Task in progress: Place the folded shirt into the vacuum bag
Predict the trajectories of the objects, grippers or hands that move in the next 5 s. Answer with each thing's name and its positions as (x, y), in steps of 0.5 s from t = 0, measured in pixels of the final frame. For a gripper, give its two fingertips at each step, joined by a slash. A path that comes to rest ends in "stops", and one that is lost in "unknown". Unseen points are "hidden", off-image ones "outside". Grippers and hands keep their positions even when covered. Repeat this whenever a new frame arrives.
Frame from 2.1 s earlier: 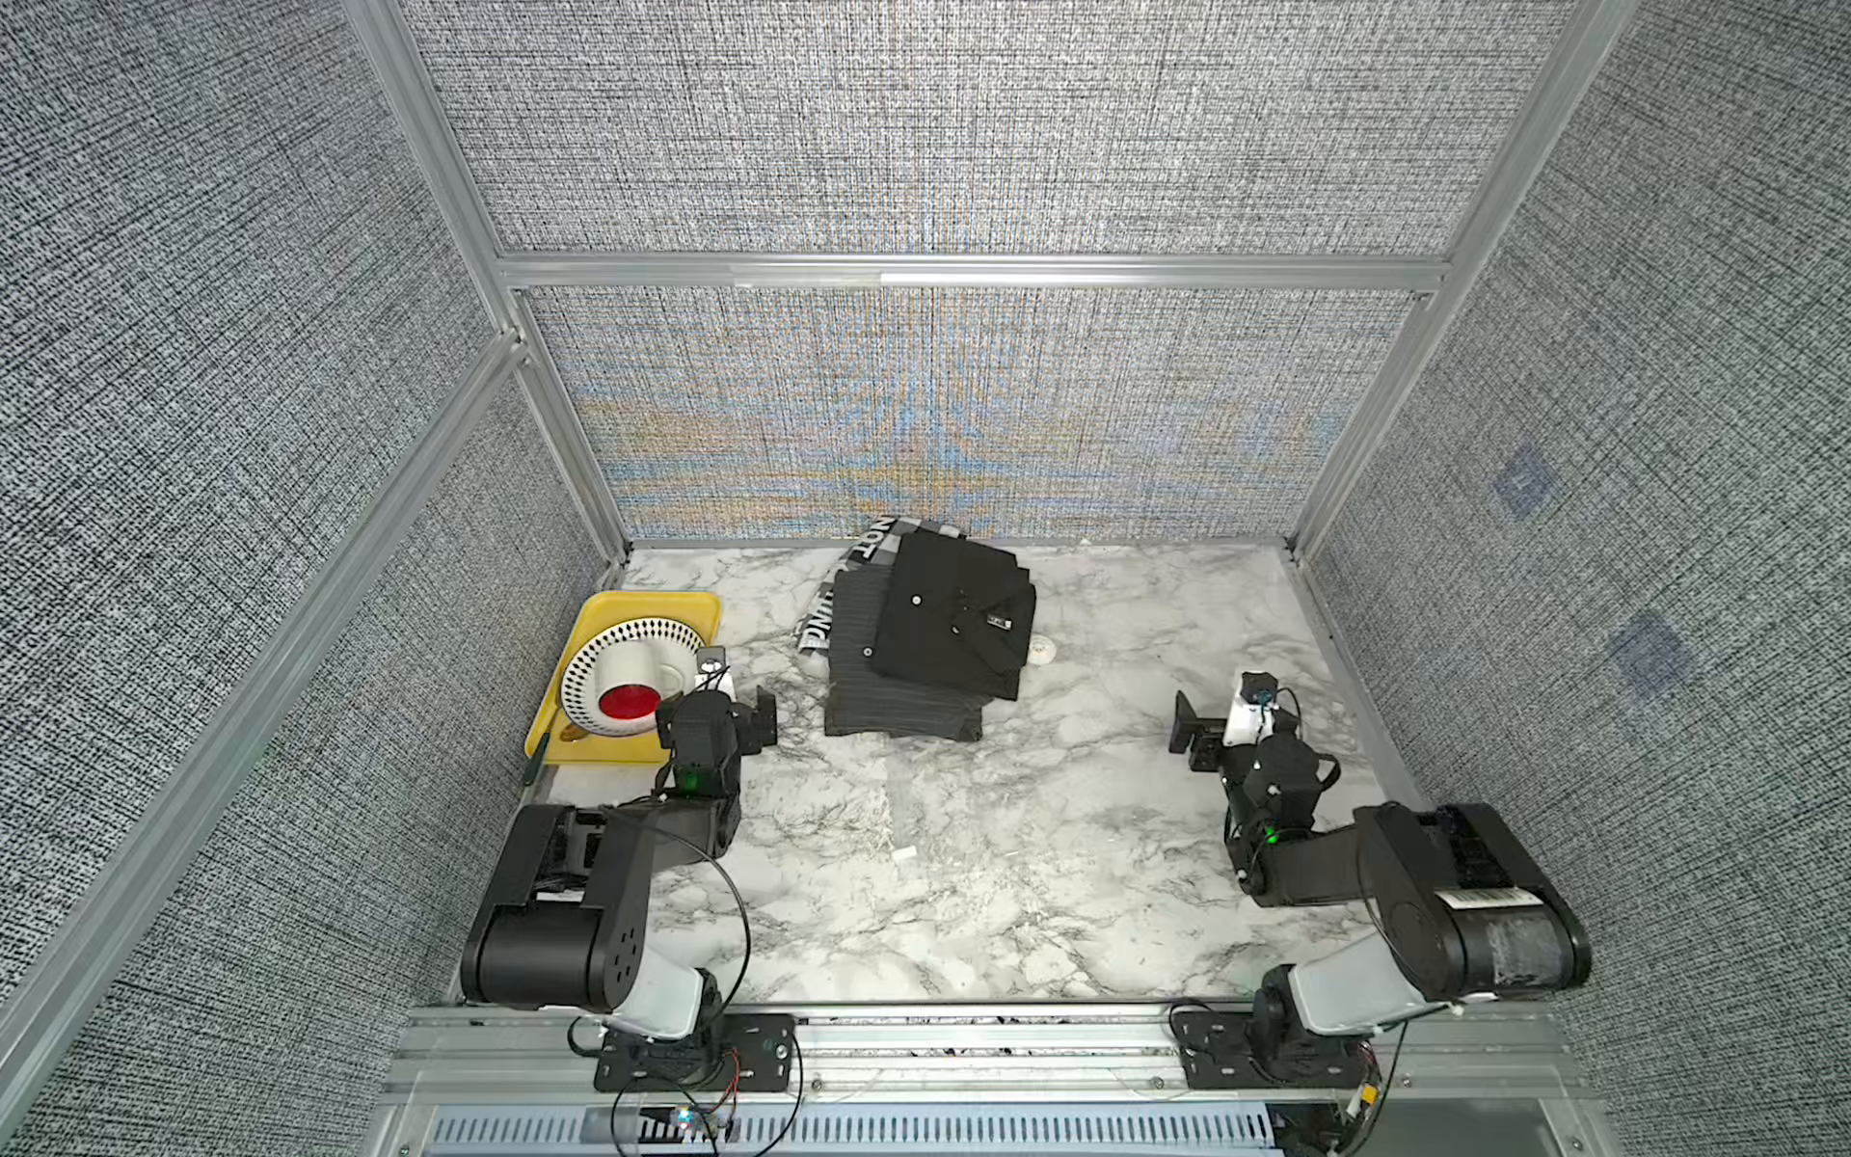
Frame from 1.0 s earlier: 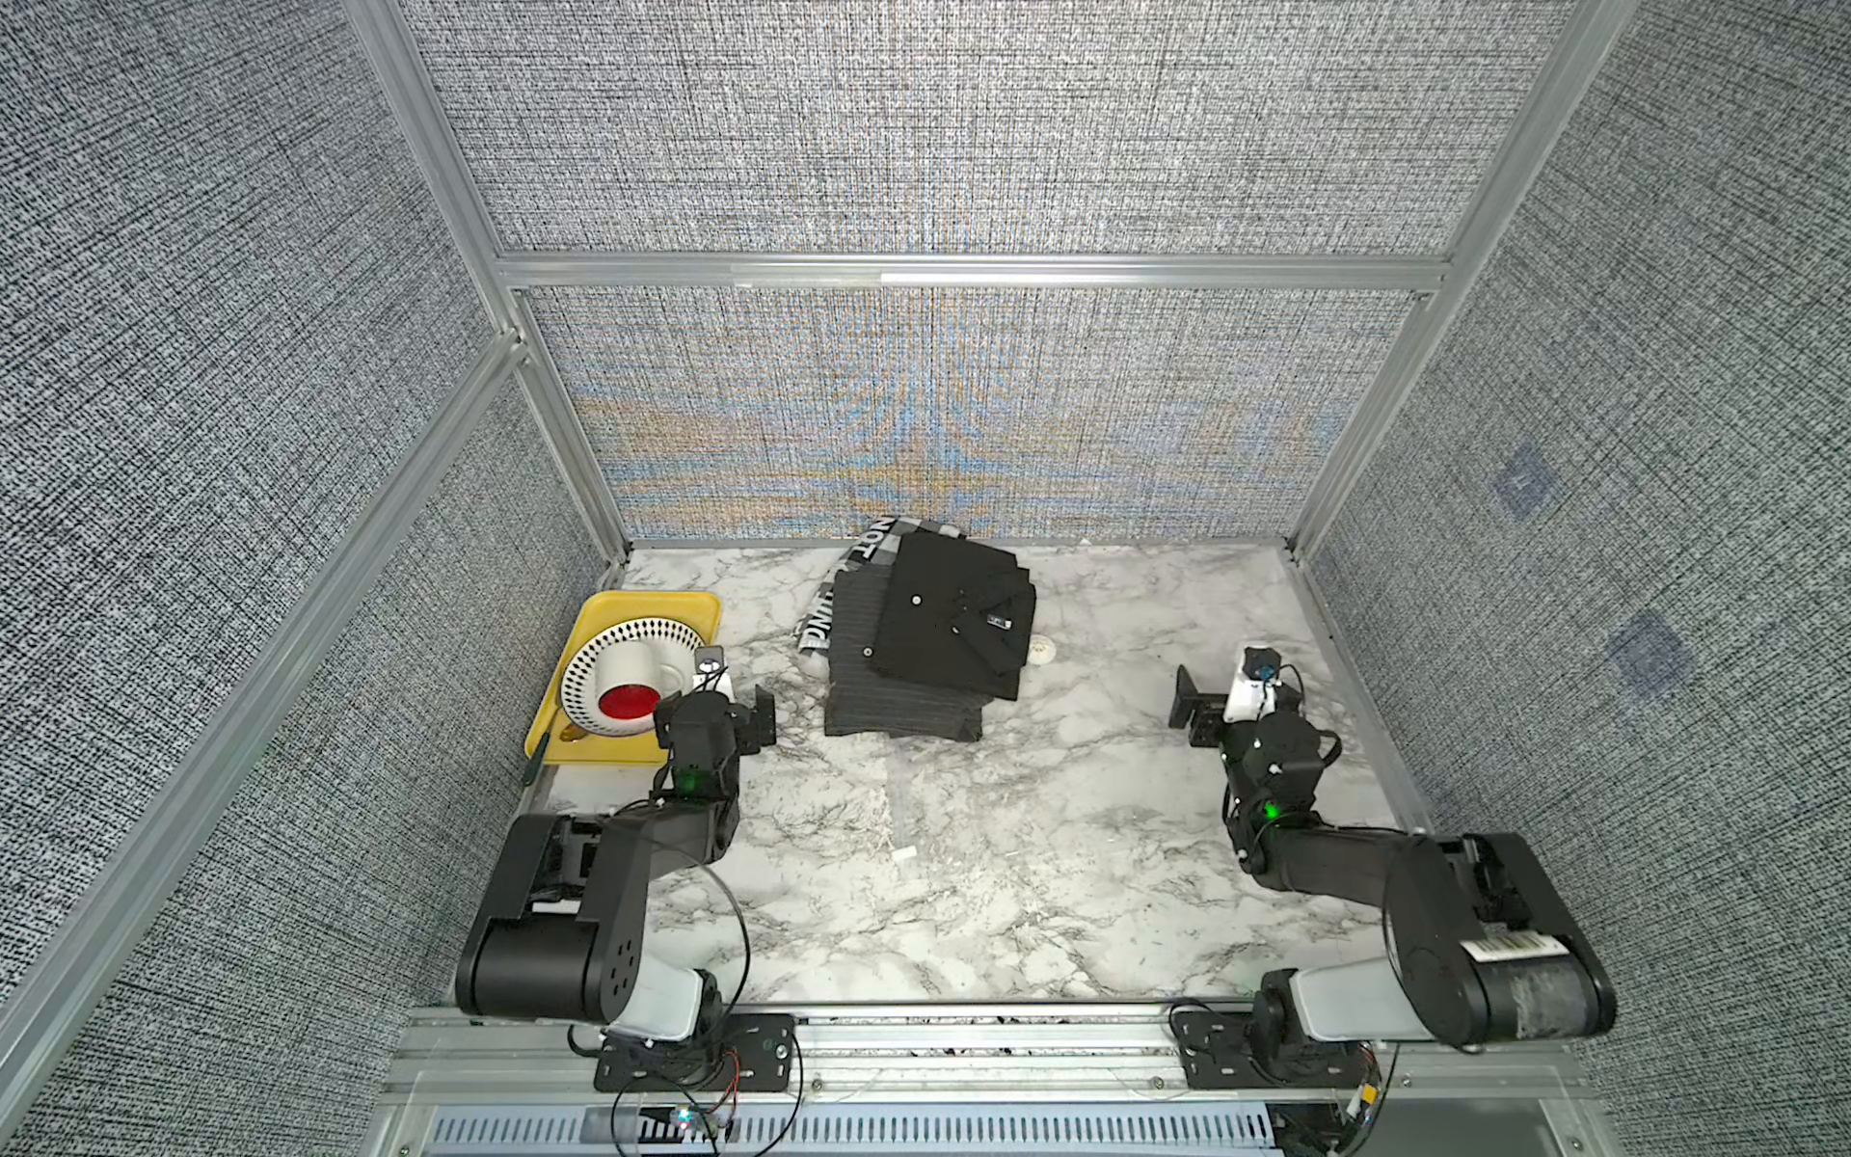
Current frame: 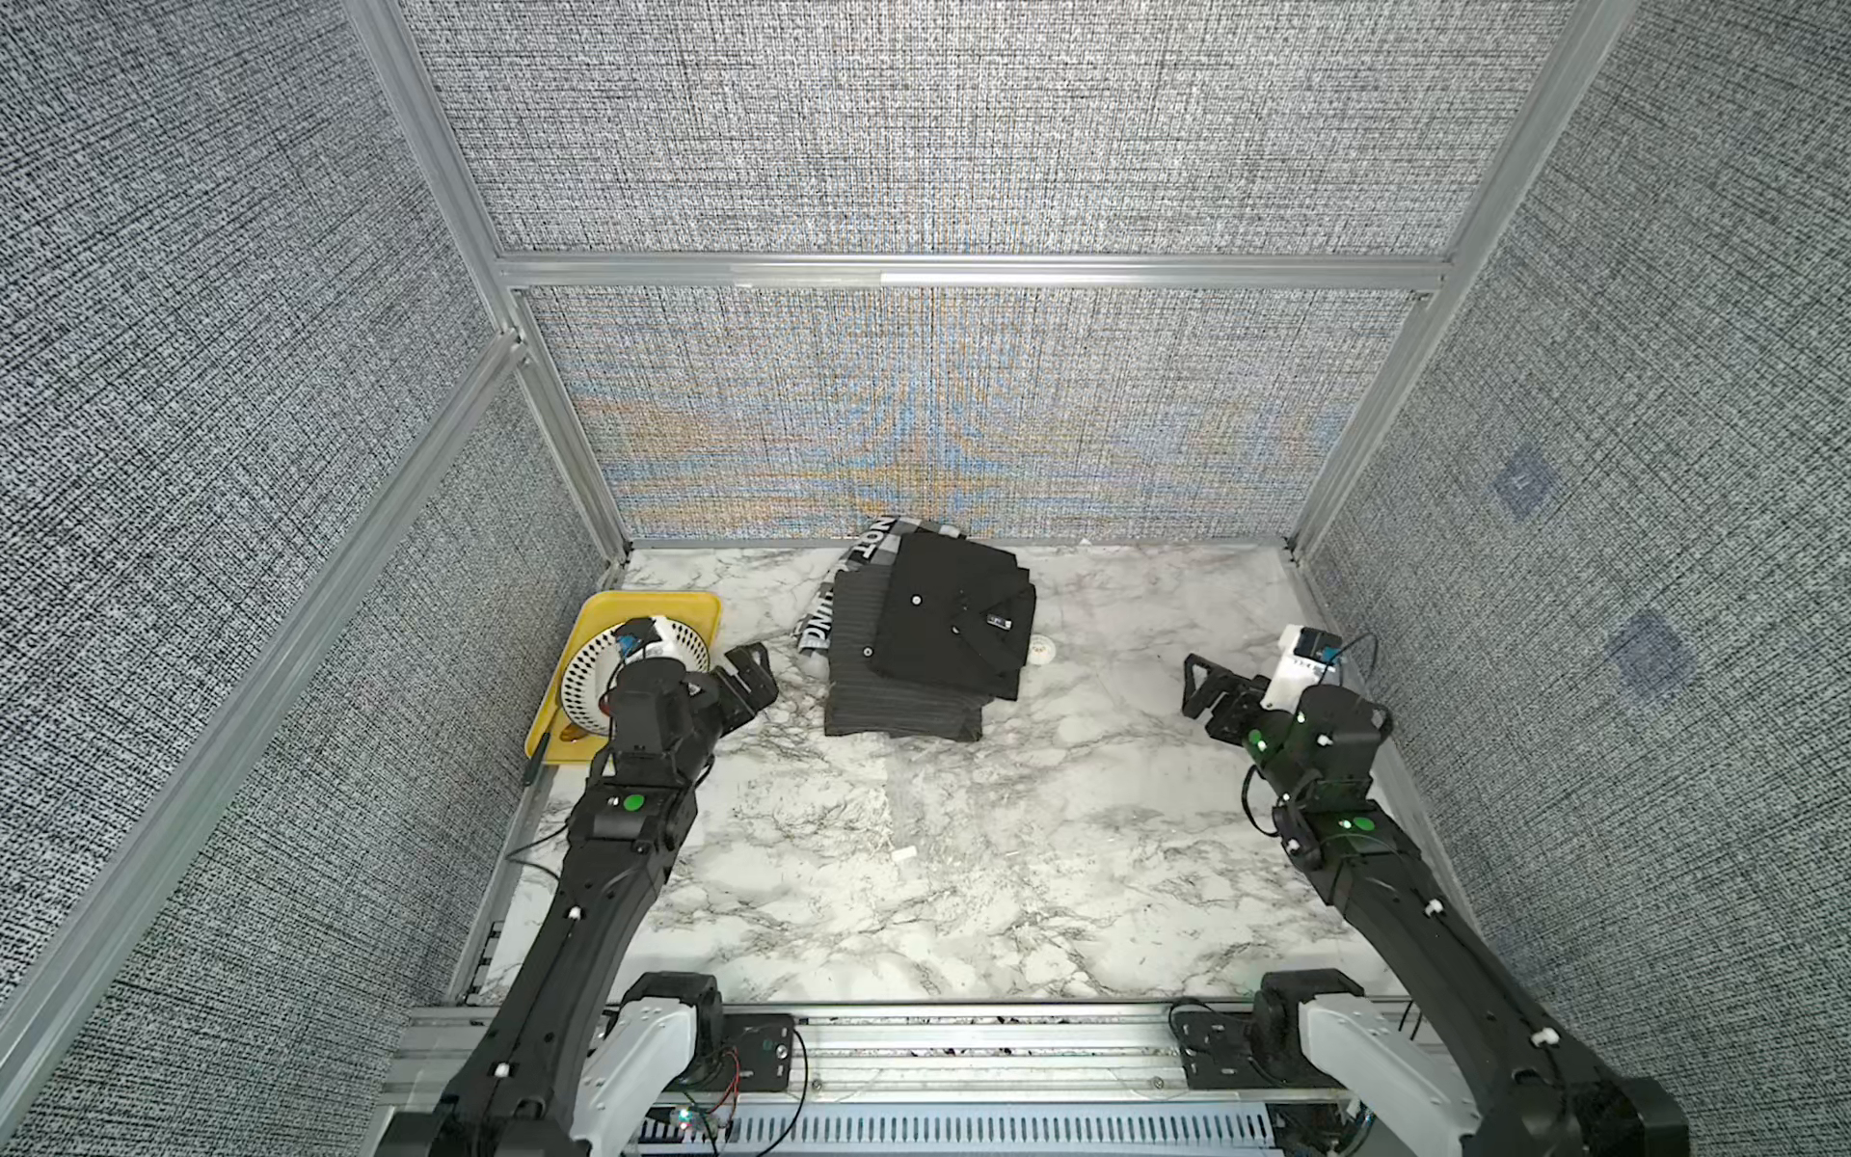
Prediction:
black folded shirt: (952, 613) (952, 613) (952, 613) (912, 611) (862, 607) (843, 607) (817, 608) (787, 611) stops
grey folded shirt: (908, 654) (908, 654) (908, 654) (870, 650) (821, 645) (804, 645) (780, 646) (751, 655) stops
black-and-white checked shirt with lettering: (882, 593) (882, 593) (882, 593) (839, 594) (790, 596) (769, 599) (742, 604) (713, 613) stops
clear plastic vacuum bag: (1099, 703) (1099, 703) (1099, 703) (1071, 699) (1035, 694) (1048, 696) (1074, 701) (1124, 716) (1128, 718) stops
robot's left gripper: (701, 684)/(762, 647) (782, 592)/(843, 567) (809, 619)/(863, 605) (844, 616)/(847, 616) (754, 605)/(760, 602) (755, 611)/(760, 608) (712, 599)/(717, 595) (665, 622)/(694, 592) (665, 701)/(711, 649) (676, 738)/(719, 685) (682, 732)/(725, 679)
robot's right gripper: (1187, 658)/(1249, 677) (1109, 670)/(1162, 681) (1097, 690)/(1152, 698) (1097, 695)/(1154, 703) (1098, 703)/(1158, 710) (1032, 705)/(1078, 708) (1137, 714)/(1190, 727) (1137, 692)/(1194, 703) (921, 730)/(973, 705) (893, 737)/(934, 713) (904, 738)/(928, 724)

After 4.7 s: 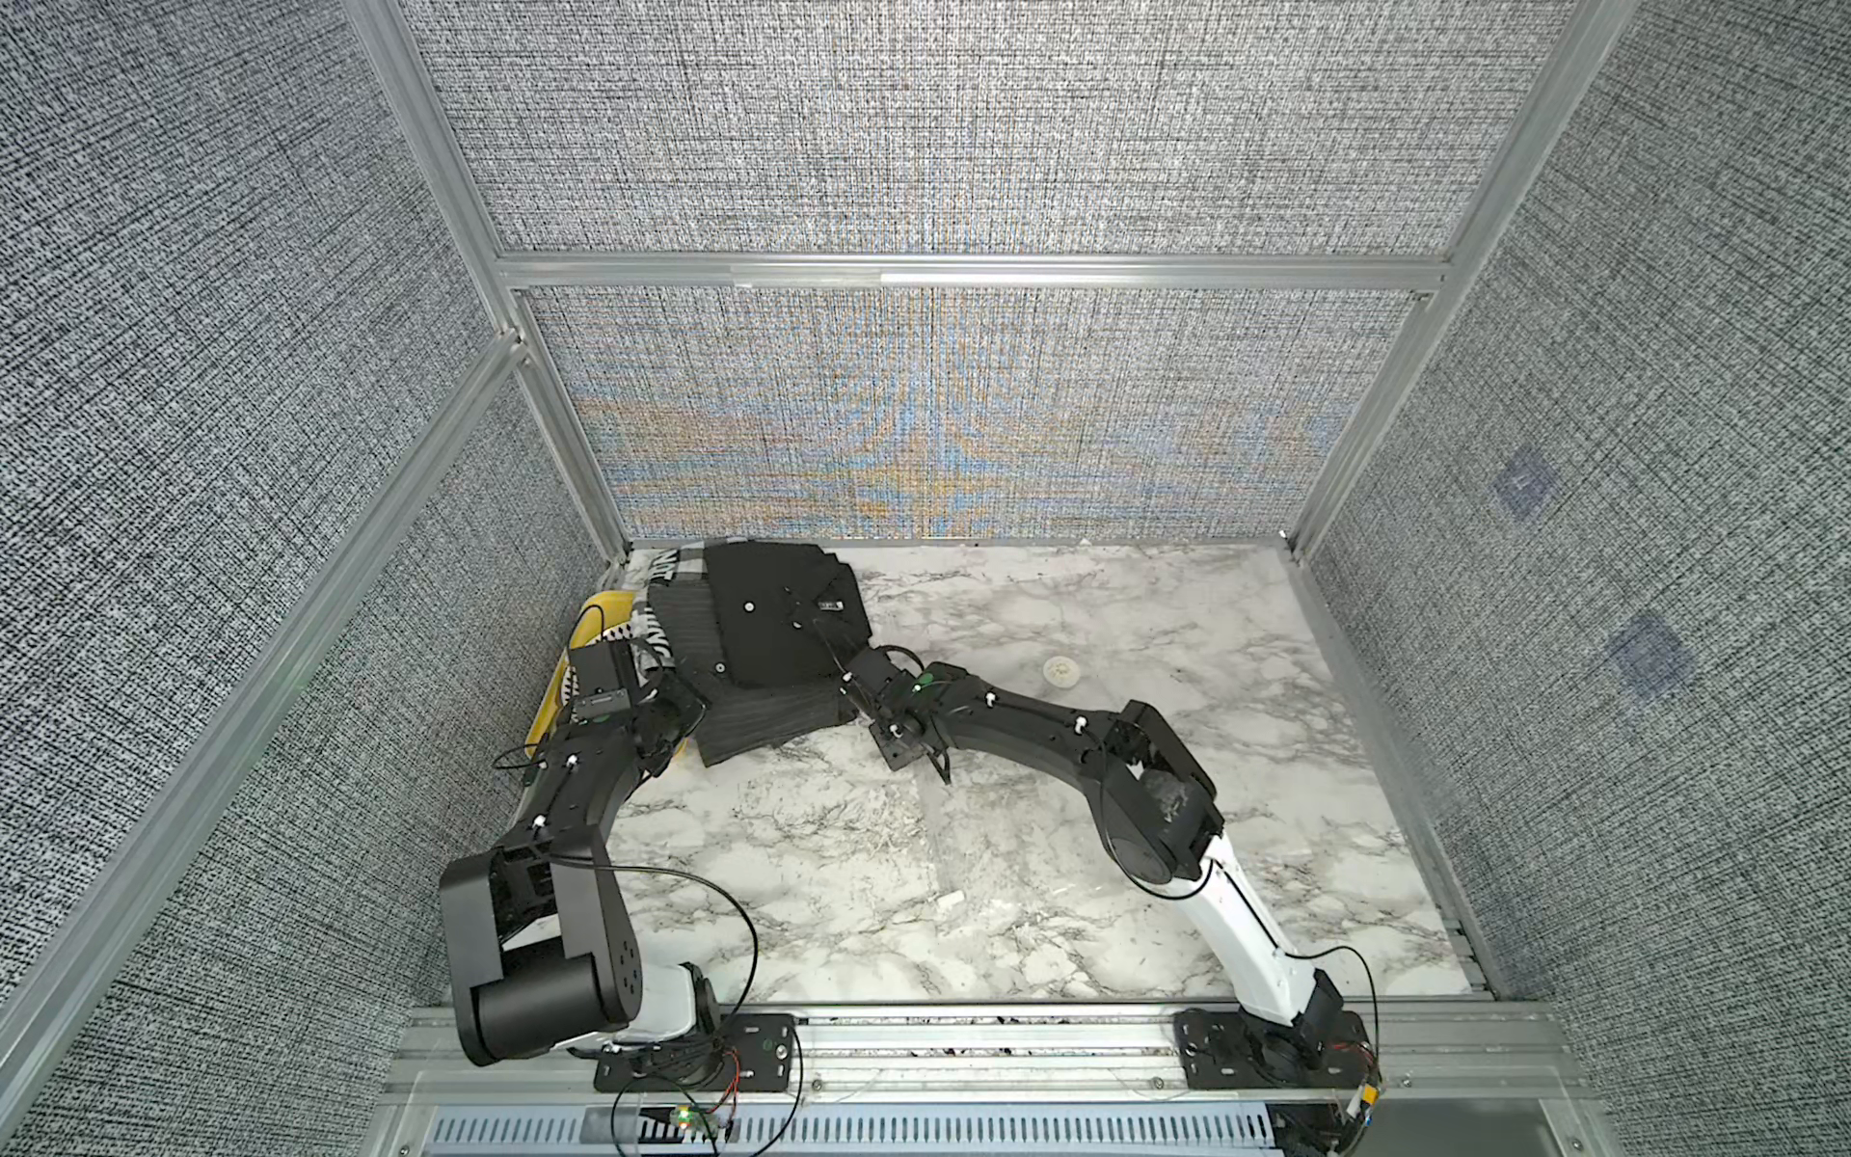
clear plastic vacuum bag: (1134, 723) (1141, 723) (1154, 723) (1157, 723) (1168, 729) (1176, 731) (1184, 732) (1190, 734) stops
robot's left gripper: (677, 735)/(720, 681) (686, 731)/(729, 679) (731, 730)/(780, 685) (741, 757)/(792, 714) (750, 758)/(801, 716) (855, 747)/(890, 717) (928, 723)/(950, 708) (968, 708)/(968, 708) stops
robot's right gripper: (899, 740)/(933, 720) (914, 736)/(925, 730) (943, 720)/(943, 719) (913, 747)/(959, 724) (945, 738)/(955, 735) (958, 725)/(963, 724) (968, 724)/(971, 723) (977, 728)/(980, 727) (981, 704)/(1018, 695) (957, 718)/(1003, 697) (1023, 715)/(1048, 708)

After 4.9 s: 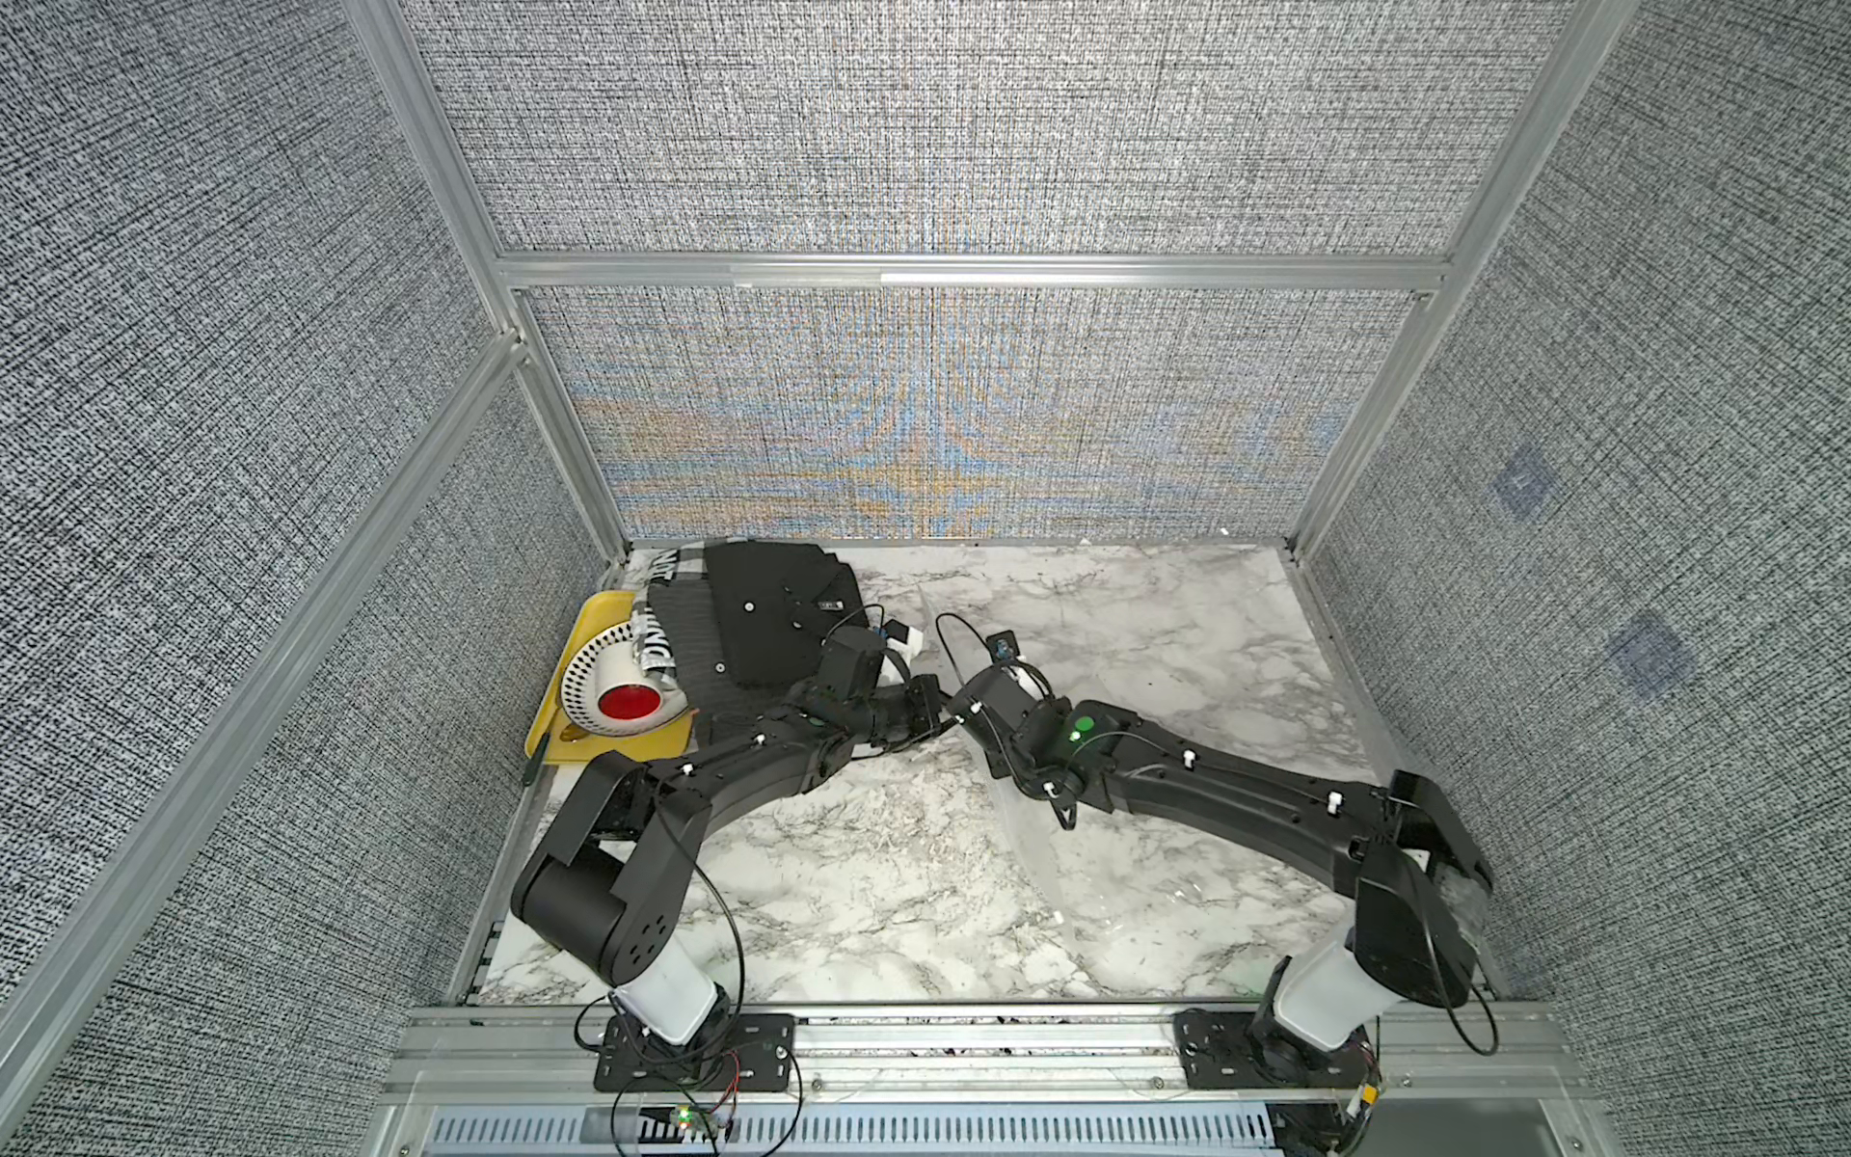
clear plastic vacuum bag: (1200, 738) (1199, 732) (1198, 727) (1187, 721) (1175, 715) (1163, 709) (1171, 709) (1171, 691) (1172, 685) (1166, 690) (1153, 693)
robot's left gripper: (967, 711)/(968, 711) (958, 716)/(959, 715) (936, 714)/(937, 713) (934, 679)/(935, 679) (881, 712)/(918, 705) (924, 705)/(953, 699) (949, 678)/(987, 664) (968, 717)/(999, 703) (943, 676)/(978, 665) (834, 657)/(898, 637) (721, 688)/(783, 655)
robot's right gripper: (1010, 718)/(1035, 710) (1007, 733)/(1017, 730) (1056, 662)/(1057, 662) (1144, 575)/(1145, 575) (1096, 641)/(1097, 641) (1016, 646)/(1017, 646) (1031, 659)/(1032, 659) (1066, 608)/(1067, 608) (1081, 617)/(1082, 617) (1051, 614)/(1052, 614) (1018, 639)/(1018, 639)

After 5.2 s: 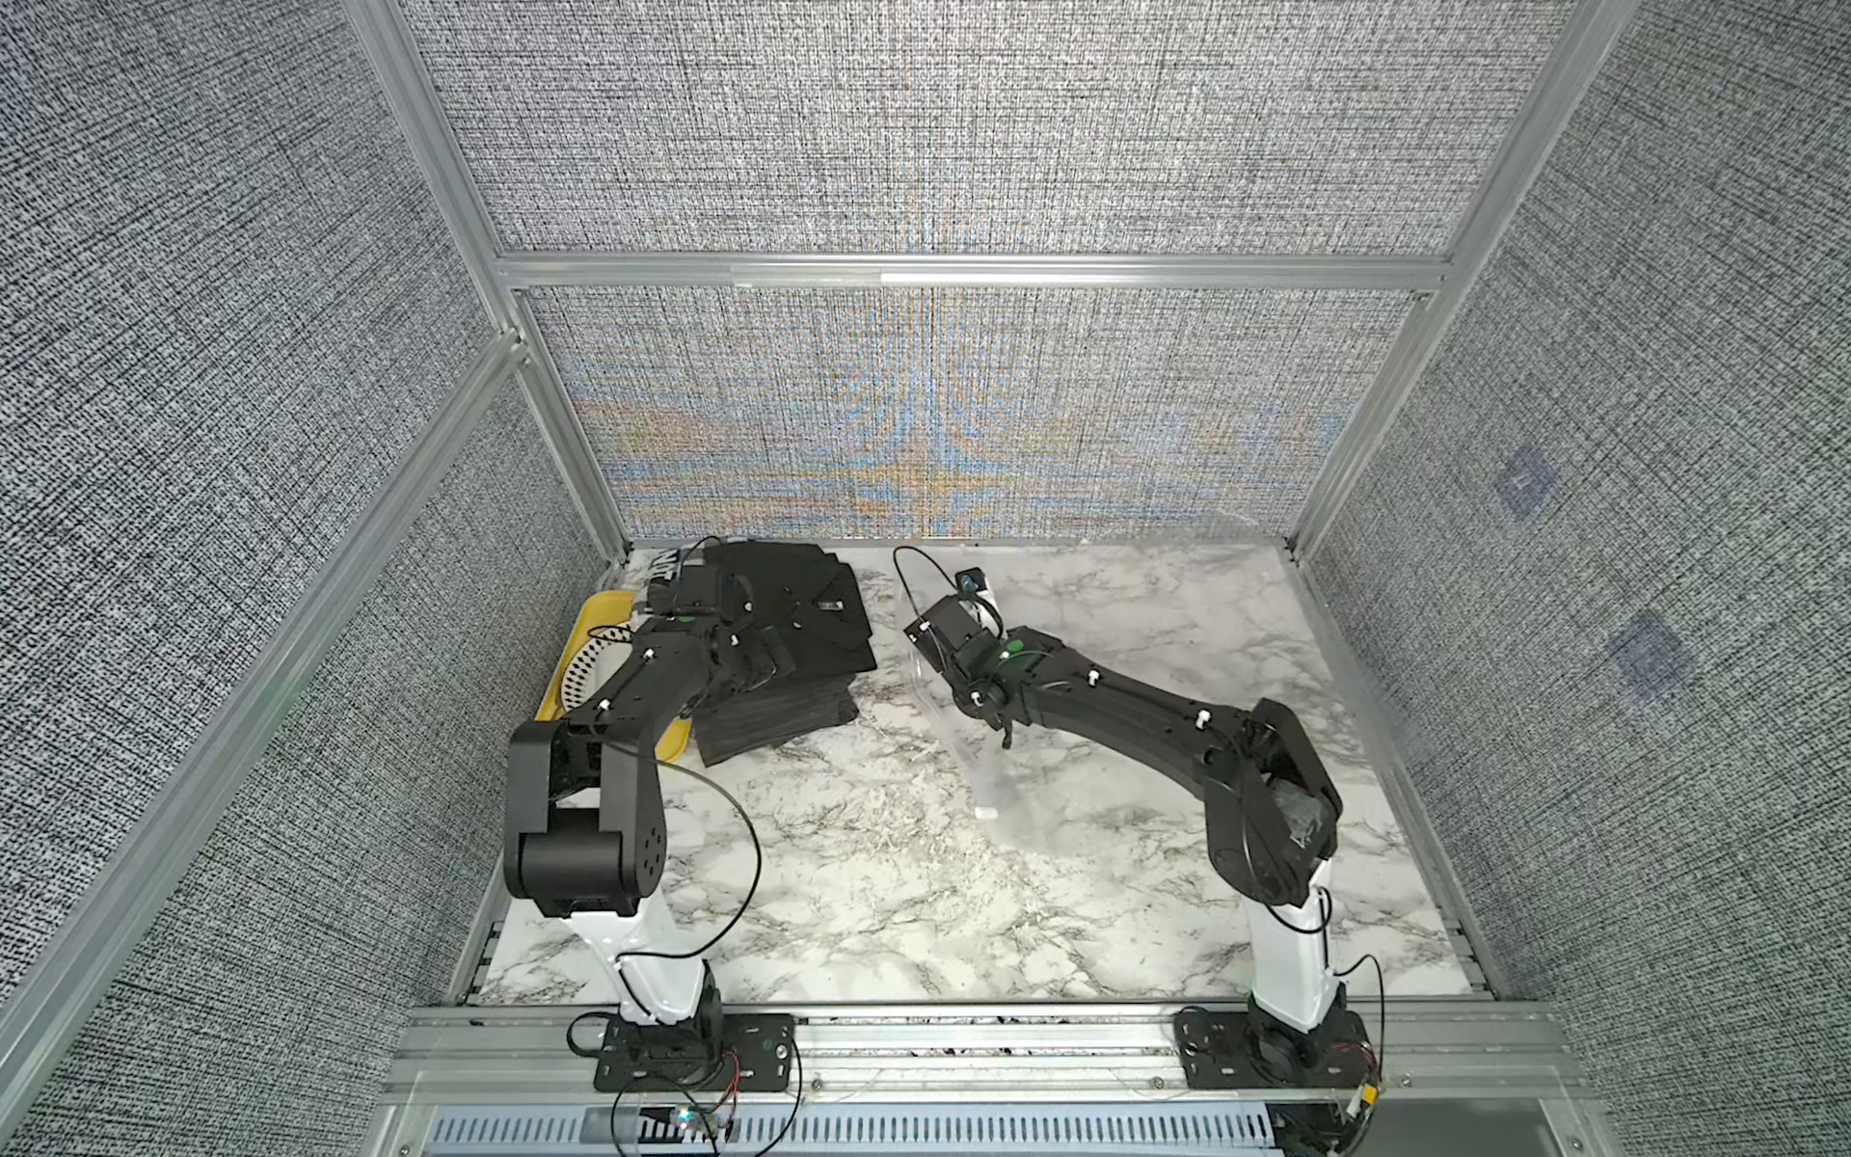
black folded shirt: (787, 613) (792, 610) (801, 628) (830, 635) (859, 643) (885, 656) (907, 676) (928, 694) (945, 709) (952, 721) (953, 731)
clear plastic vacuum bag: (1148, 694) (1139, 694) (1139, 694) (1142, 694) (1144, 694) (1151, 693) (1166, 690) (1180, 688) (1191, 691) stops
robot's left gripper: (724, 700)/(781, 666) (768, 672)/(783, 660) (793, 683)/(795, 681) (808, 644)/(810, 641) (858, 604)/(859, 602) (914, 624)/(915, 622) (963, 705)/(964, 703) (1012, 687)/(1013, 685) (1055, 728)/(1060, 713) (1013, 754)/(1051, 722) (987, 748)/(1013, 737)
robot's right gripper: (1003, 645)/(1004, 645) (986, 650)/(987, 650) (990, 651)/(991, 650) (980, 660)/(980, 660) (986, 647)/(986, 647) (989, 662)/(990, 662) (1007, 649)/(1007, 649) (1004, 667)/(1004, 667) (1021, 655)/(1021, 655) (1041, 681)/(1041, 681) (1035, 703)/(1035, 703)

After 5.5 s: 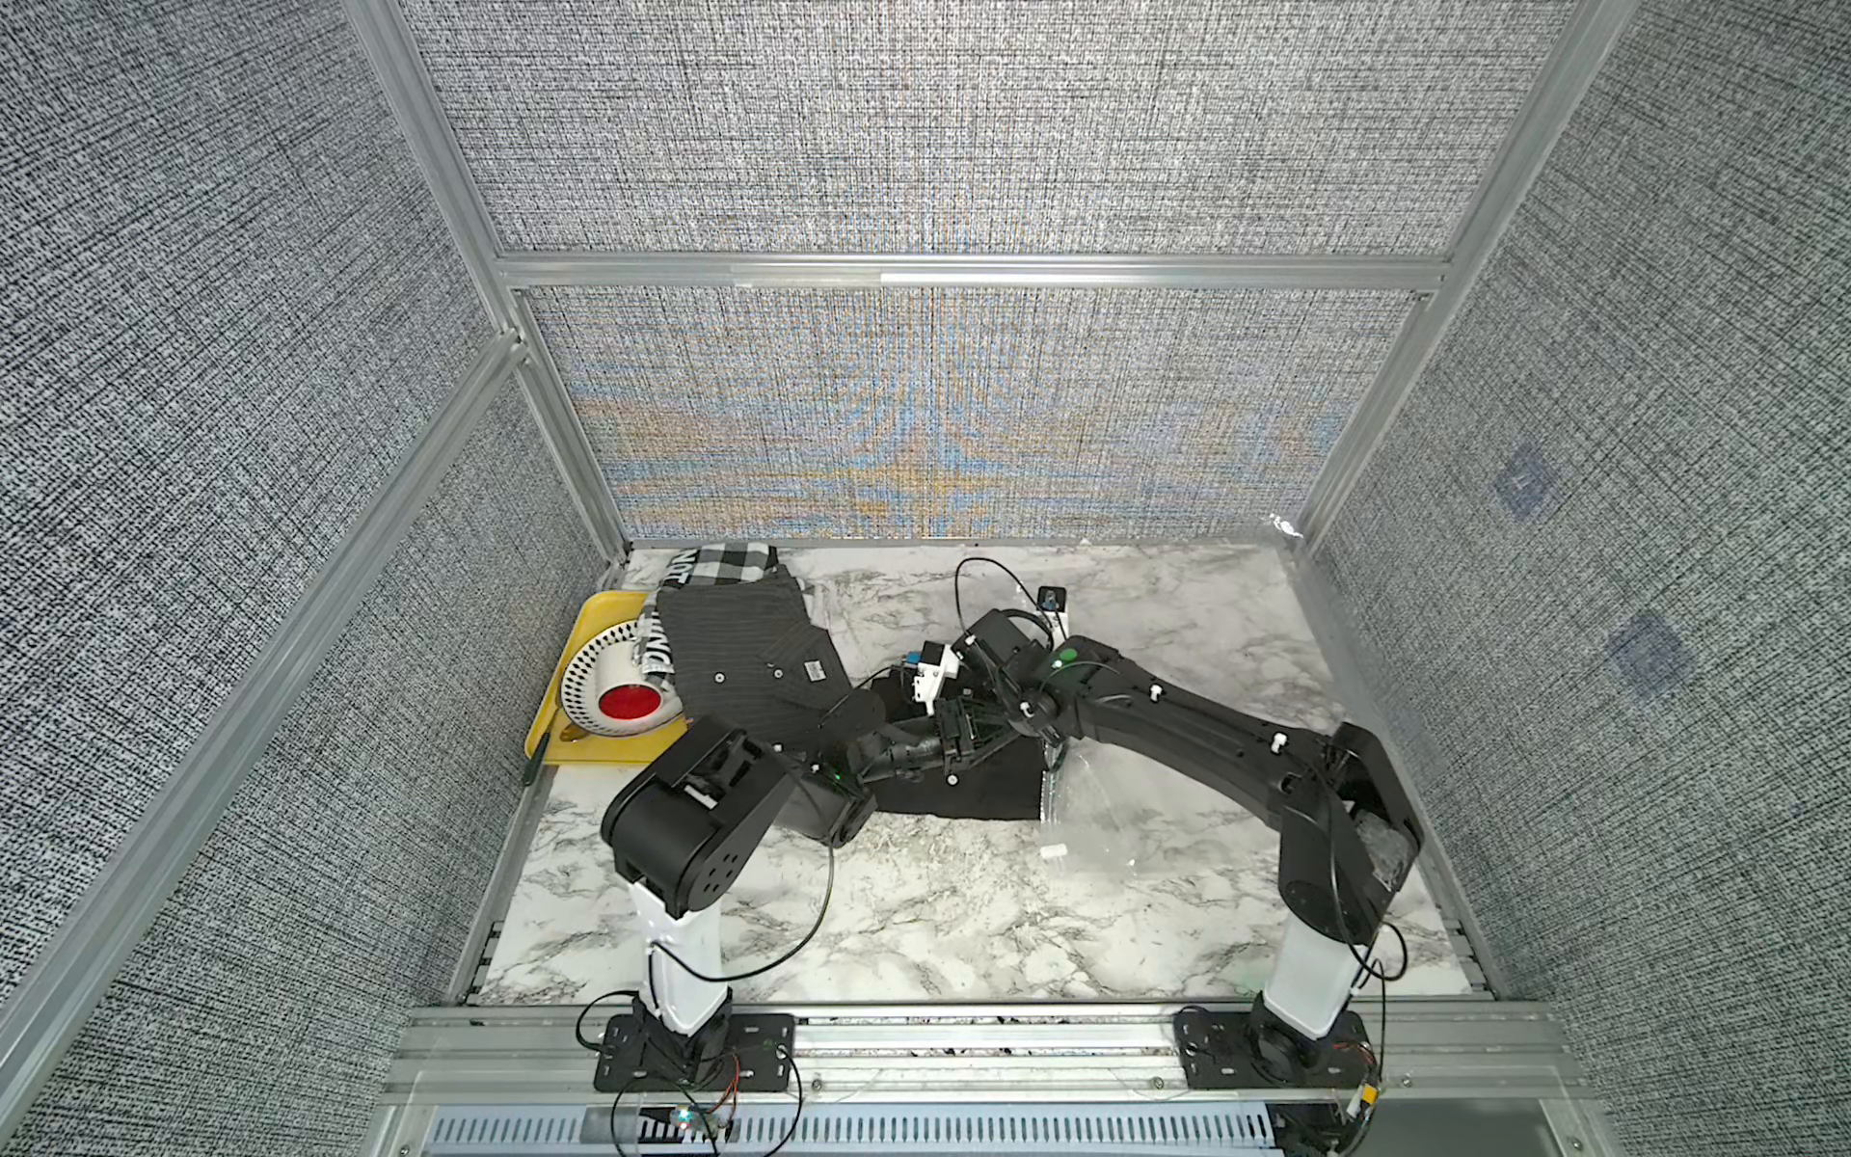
robot's left gripper: (1019, 729)/(1023, 720) (1011, 725)/(1011, 723) (960, 728)/(971, 714) (969, 728)/(988, 711) (1019, 709)/(1038, 678) (995, 733)/(1022, 701) (988, 709)/(1034, 682) (968, 740)/(1026, 730) (972, 719)/(1030, 717) (982, 723)/(991, 723) (1003, 721)/(1006, 720)

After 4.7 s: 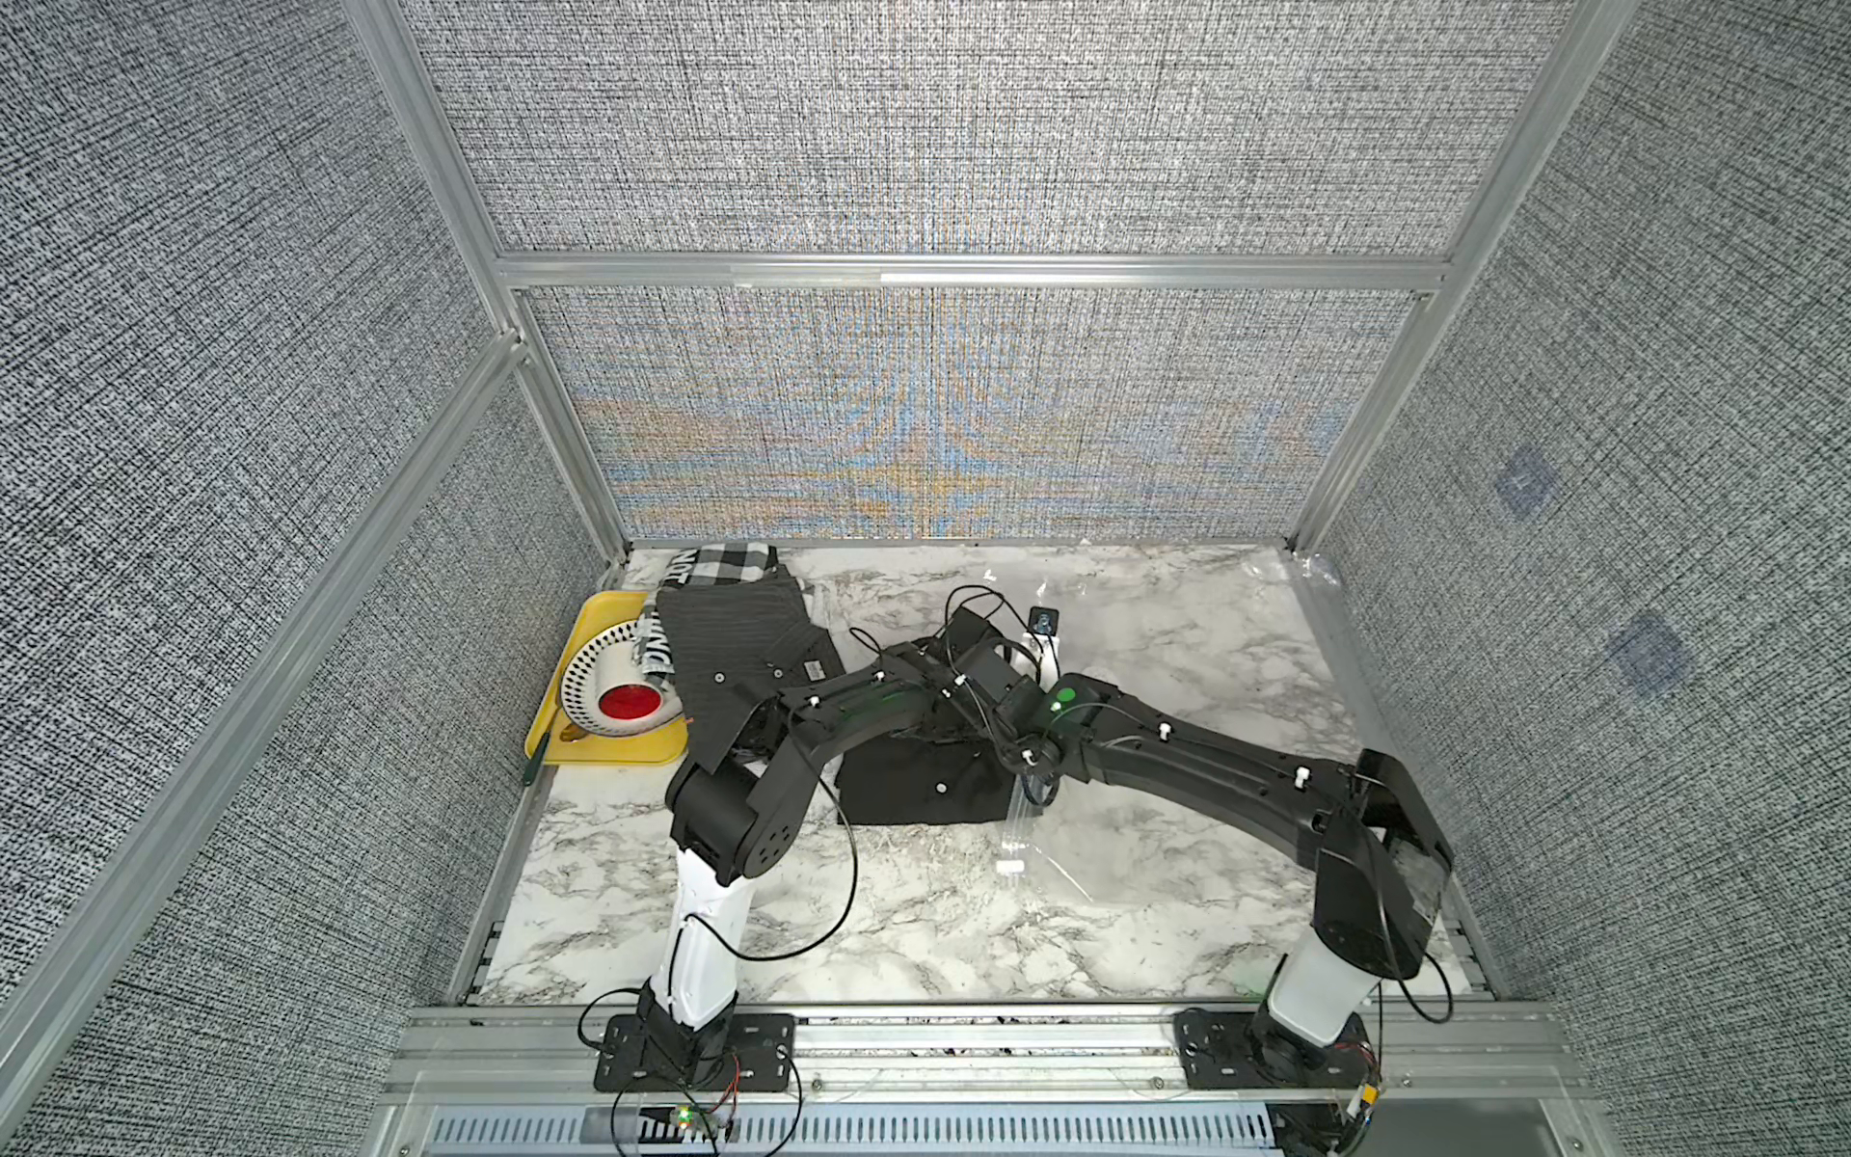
black folded shirt: (937, 746) (963, 743) (969, 729) (992, 714) (983, 712) (966, 731) (965, 735) (962, 731) (951, 724) stops
clear plastic vacuum bag: (1192, 738) (1194, 740) (1192, 746) (1177, 758) (1134, 758) (1117, 765) (1116, 764) (1131, 745) stops
robot's left gripper: (984, 729)/(987, 729) (1016, 718)/(1017, 717) (1025, 688)/(1026, 687) (1046, 689)/(1047, 687) (1052, 706)/(1053, 704) (1028, 733)/(1058, 689) (1020, 745)/(1057, 721) (1013, 723)/(1038, 711) (1003, 740)/(1036, 760) (1001, 714)/(1040, 749) (1014, 721)/(1018, 724)
robot's right gripper: (1029, 694)/(1029, 694) (1033, 707)/(1033, 707) (1034, 714)/(1035, 714) (1005, 716)/(1006, 716) (950, 698)/(951, 698) (947, 684)/(948, 684) (955, 675)/(955, 674) (1013, 646)/(1013, 646) (980, 621)/(981, 620) (980, 633)/(980, 633) (979, 654)/(980, 654)

